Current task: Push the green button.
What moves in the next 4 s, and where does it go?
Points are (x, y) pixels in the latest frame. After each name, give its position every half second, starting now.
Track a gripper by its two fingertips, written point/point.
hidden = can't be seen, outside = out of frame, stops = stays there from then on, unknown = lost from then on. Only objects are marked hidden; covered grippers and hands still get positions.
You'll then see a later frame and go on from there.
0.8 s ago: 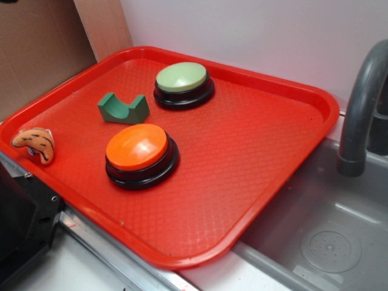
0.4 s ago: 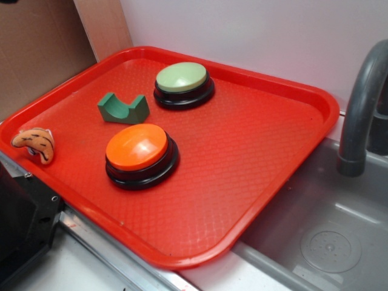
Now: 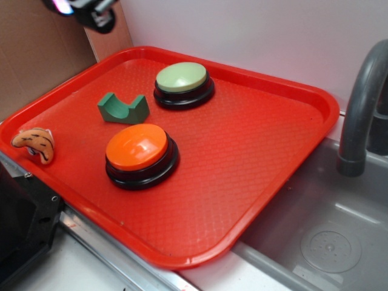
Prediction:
robot's right gripper: (76, 17)/(105, 30) (129, 33)/(157, 42) (144, 40)/(171, 50) (173, 66)/(196, 82) (168, 69)/(192, 85) (177, 69)/(200, 86) (175, 55)/(199, 73) (173, 39)/(197, 56) (167, 14)/(194, 30)

